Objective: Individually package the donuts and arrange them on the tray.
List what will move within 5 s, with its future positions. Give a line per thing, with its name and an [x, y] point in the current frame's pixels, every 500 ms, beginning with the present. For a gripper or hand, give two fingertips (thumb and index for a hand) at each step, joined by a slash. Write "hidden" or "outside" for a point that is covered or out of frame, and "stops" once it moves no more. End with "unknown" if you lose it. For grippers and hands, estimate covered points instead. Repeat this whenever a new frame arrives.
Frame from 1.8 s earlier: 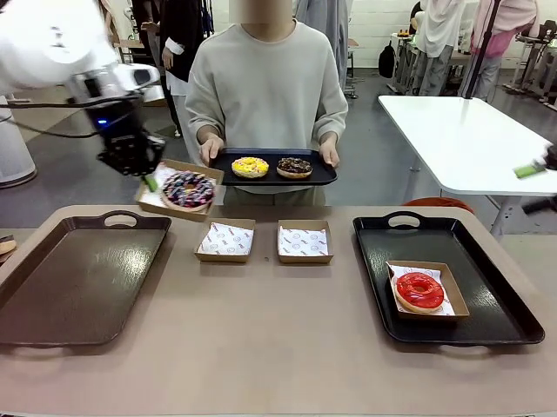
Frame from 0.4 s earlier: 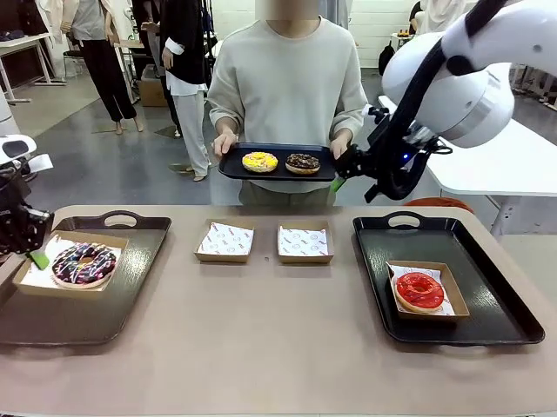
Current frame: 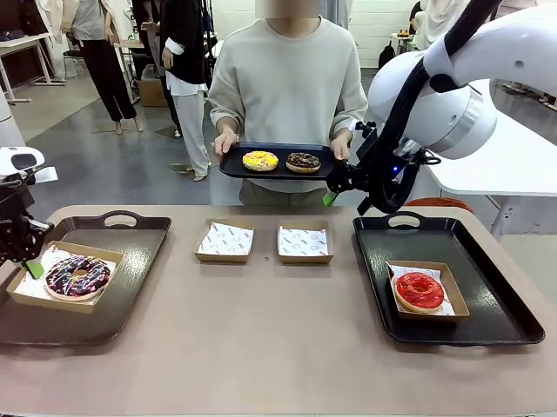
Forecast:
dark donut with colorful sprinkles: [78, 278] [78, 278] [78, 278] [80, 283] [81, 288] [91, 295] [97, 295] [100, 297] stops
paper-lined cardboard box: [66, 276] [66, 276] [66, 276] [67, 281] [69, 285] [79, 291] [86, 292] [89, 294] [91, 295] [91, 298] [91, 301]
robot's left gripper: [37, 276]/[36, 276] [37, 276]/[36, 276] [37, 276]/[36, 277] [35, 286]/[34, 286] [41, 282]/[40, 282] [51, 289]/[50, 289] [59, 290]/[58, 290] [62, 292]/[61, 292] [64, 295]/[64, 295] [71, 294]/[59, 295] [81, 291]/[47, 293]
robot's right gripper: [358, 212]/[326, 203] [358, 211]/[326, 202] [359, 213]/[326, 205] [347, 219]/[312, 216] [343, 233]/[308, 229] [344, 241]/[309, 237] [345, 245]/[310, 241] [347, 243]/[313, 239] [349, 243]/[314, 241] [341, 245]/[317, 244] [337, 246]/[320, 245]

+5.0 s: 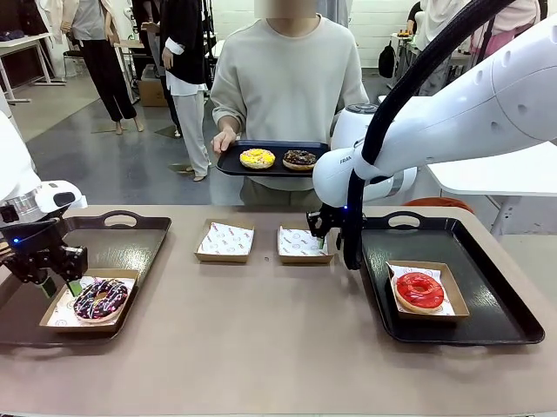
paper-lined cardboard box: [305, 242] [305, 243] [303, 243] [311, 213] [316, 190] [314, 190] stops
chocolate glazed donut: [299, 160] [299, 160] [299, 160] [298, 159] [298, 158] [298, 158] [298, 158] [297, 149] [302, 175] [304, 183] [306, 190]
hand on the left: [223, 149]/[218, 155] [224, 149]/[218, 155] [224, 149]/[218, 155] [220, 146]/[214, 157] [229, 146]/[226, 160] [257, 152]/[264, 162] [285, 159]/[301, 163] [282, 153]/[299, 152] [280, 181]/[296, 184] [255, 172]/[260, 179] [230, 164]/[225, 174]
robot's left gripper: [81, 291]/[47, 293] [84, 290]/[43, 292] [85, 288]/[41, 291] [51, 236]/[21, 261] outside outside stops
robot's right gripper: [337, 246]/[320, 245] [329, 246]/[328, 246] [328, 244]/[328, 244] [338, 203]/[337, 203] [346, 186]/[345, 186] [339, 188]/[338, 188] stops

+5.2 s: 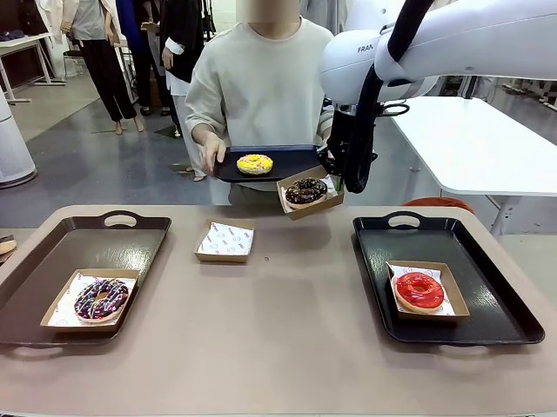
paper-lined cardboard box: [310, 192] [346, 177] [426, 194] [437, 215] [440, 226] [436, 226] stops
chocolate glazed donut: [306, 193] [341, 178] [416, 195] [428, 215] [431, 227] [427, 226] [426, 224] [426, 224] [426, 224] [426, 226] [425, 230]
yellow glazed donut: [254, 164] [249, 165] [247, 162] [256, 161] [259, 160] [263, 161] stops
small black serving tray: [275, 163] [271, 165] [269, 162] [278, 162] [280, 161] [284, 161] stops
hand on the left: [220, 161]/[211, 172] [216, 161]/[207, 167] [214, 157]/[205, 163] [223, 155]/[215, 162] [228, 155]/[218, 160] [234, 155]/[222, 161] stops
hand on the right: [330, 157]/[337, 162] [326, 159]/[333, 163] [325, 158]/[332, 162] [334, 157]/[341, 162] [338, 157]/[346, 163] [342, 158]/[349, 163] stops
robot's left gripper: outside outside [75, 145]/[49, 173] [144, 165]/[110, 180] [181, 194]/[146, 199] [192, 219]/[159, 220] [208, 226]/[175, 227] [213, 225]/[180, 227] [213, 226]/[180, 227] [214, 226]/[181, 227] [218, 225]/[184, 225]
robot's right gripper: [339, 188]/[338, 188] [380, 174]/[379, 174] [455, 194]/[454, 194] [467, 219]/[466, 219] [469, 235]/[469, 235] stops

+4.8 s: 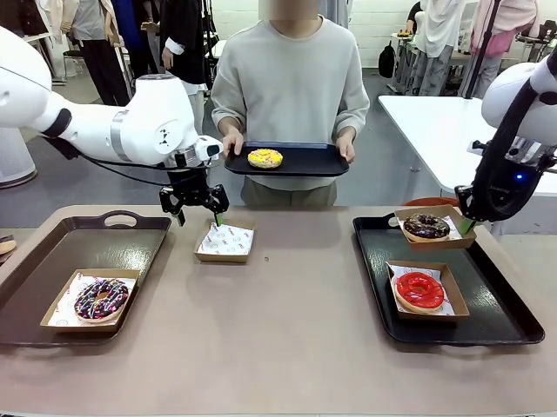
paper-lined cardboard box: [434, 228] [433, 230] [426, 234] [423, 235] [420, 237] [417, 238] stops
paper-lined cardboard box: [225, 241] [225, 241] [225, 241] [225, 241] [225, 241] [225, 241] [225, 241] [225, 240] [225, 240] [225, 235] [225, 209]
chocolate glazed donut: [426, 228] [425, 232] [419, 235] [416, 237] [413, 238] [410, 239] stops
robot's left gripper: [218, 224]/[184, 224] [216, 231]/[181, 230] [215, 234]/[180, 234] [216, 237]/[181, 237] [217, 236]/[182, 237] [217, 237]/[183, 238] [205, 241]/[197, 241] [207, 239]/[198, 239] [204, 239]/[203, 239] [204, 238]/[204, 238] [200, 200]/[200, 200]
robot's right gripper: [464, 232]/[463, 232] [461, 233]/[461, 233] [454, 237]/[454, 237] [451, 240]/[450, 240] [450, 239]/[449, 239] [443, 242]/[443, 242] [456, 244]/[427, 237] [460, 242]/[425, 234] [460, 242]/[425, 233] [456, 239]/[421, 228] [486, 201]/[466, 172]

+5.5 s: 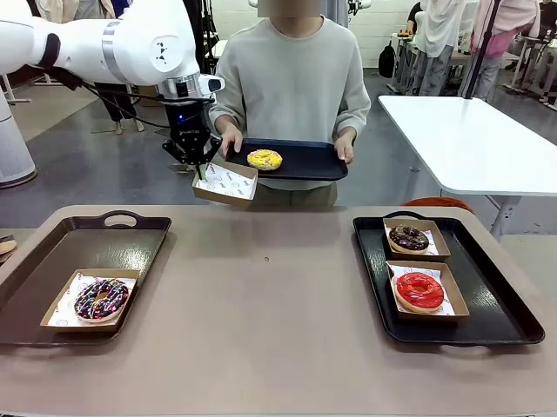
paper-lined cardboard box: [225, 183] [232, 181] [232, 182] [232, 182] [232, 182] [232, 183] [231, 182] [213, 180] [145, 186] [118, 210] [114, 216]
yellow glazed donut: [265, 159] [264, 159] [263, 155] [257, 146] [236, 179] [238, 185] [237, 183] [220, 181] [153, 190] [126, 213] [123, 220]
small black serving tray: [286, 159] [286, 160] [283, 159] [280, 160] [277, 162] [276, 162] [274, 162] [270, 164] [278, 161] [316, 154] [355, 143]
hand on the left: [237, 151]/[225, 156] [251, 144]/[245, 152] [249, 158]/[263, 162] [241, 148]/[254, 149] [216, 176]/[225, 182] [221, 166]/[225, 171] [218, 151]/[211, 158] [214, 154]/[207, 161] [220, 157]/[214, 164] [263, 156]/[257, 164] [316, 146]/[312, 154]
hand on the right: [341, 158]/[349, 162] [341, 158]/[349, 162] [339, 157]/[347, 162] [336, 158]/[343, 163] [334, 158]/[341, 163] [332, 158]/[339, 163] [330, 159]/[336, 164] [325, 160]/[333, 165] [330, 154]/[338, 158] [351, 140]/[362, 145] [374, 124]/[388, 128]
robot's left gripper: [201, 177]/[201, 177] [208, 175]/[208, 175] [208, 174]/[208, 174] [208, 174]/[208, 174] [208, 174]/[208, 174] [208, 174]/[208, 174] [208, 174]/[208, 174] [195, 164]/[195, 164] [116, 168]/[116, 168] [91, 206]/[90, 206] [88, 212]/[88, 212]

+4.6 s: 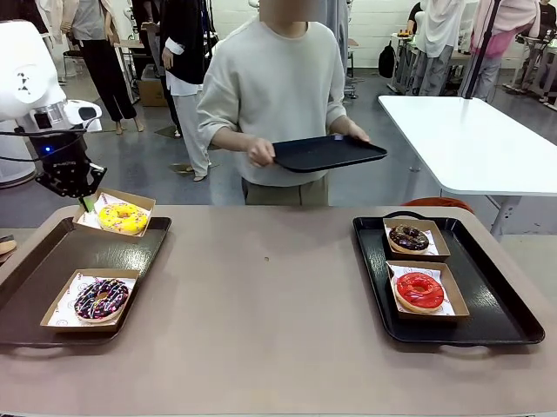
paper-lined cardboard box: [115, 215] [114, 216] [112, 218] [106, 221] [97, 229] [98, 241] stops
yellow glazed donut: [123, 219] [123, 221] [120, 222] [114, 225] [105, 233] [106, 244] stops
small black serving tray: [325, 153] [363, 141] [387, 134] [410, 132] [438, 142] [462, 153] [475, 158] stops
hand on the left: [273, 155]/[268, 163] [326, 144]/[323, 152] [371, 143]/[365, 149] [412, 145]/[403, 150] [453, 157]/[444, 162] [480, 169]/[474, 175] [492, 172]/[488, 178] stops
hand on the right: [356, 136]/[368, 142] [379, 121]/[393, 124] [385, 114]/[395, 119] [393, 112]/[401, 117] [409, 122]/[417, 126] [427, 133]/[437, 137] [441, 137]/[450, 141] stops
robot's left gripper: [89, 209]/[88, 209] [88, 212]/[88, 212] [88, 212]/[88, 212] [79, 217]/[79, 217] [74, 228]/[74, 228] [74, 240]/[74, 240] [76, 241]/[76, 242] [91, 234]/[62, 239] [80, 227]/[51, 229] [62, 214]/[25, 216] [48, 224]/[9, 227]

